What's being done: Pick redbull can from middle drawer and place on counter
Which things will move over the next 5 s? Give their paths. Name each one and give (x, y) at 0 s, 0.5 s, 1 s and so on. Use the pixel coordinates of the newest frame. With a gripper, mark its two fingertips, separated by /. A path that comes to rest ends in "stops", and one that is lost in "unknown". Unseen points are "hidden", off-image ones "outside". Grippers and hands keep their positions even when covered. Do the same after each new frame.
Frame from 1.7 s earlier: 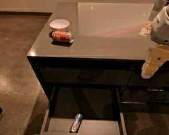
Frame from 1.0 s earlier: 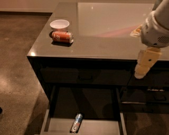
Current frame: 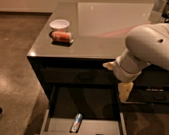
blue and silver Red Bull can: (77, 123) (77, 123) (77, 123) (77, 123) (77, 123) (77, 123) (77, 123) (77, 123) (75, 122) (73, 121) (73, 117)
robot gripper: (103, 65)/(123, 102) (90, 75)/(113, 105) (78, 85)/(104, 108) (77, 100)/(103, 117) (71, 104)/(98, 119) (64, 114)/(90, 126) (61, 117)/(86, 129) (61, 117)/(84, 129) (64, 118)/(81, 126) (68, 119)/(78, 123) (69, 115)/(78, 120)

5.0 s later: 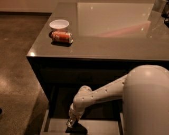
blue and silver Red Bull can: (73, 117) (78, 109) (84, 100) (91, 90) (100, 79) (107, 69) (109, 55) (107, 44) (100, 42) (94, 39) (88, 36)
robot gripper: (69, 115)/(78, 120) (74, 106)/(82, 111) (79, 97)/(87, 103) (87, 86)/(94, 94) (96, 75)/(104, 83) (104, 64)/(111, 73) (105, 50)/(113, 59) (104, 37)/(112, 49) (98, 32)/(108, 49) (92, 27)/(105, 49) (91, 27)/(103, 49)

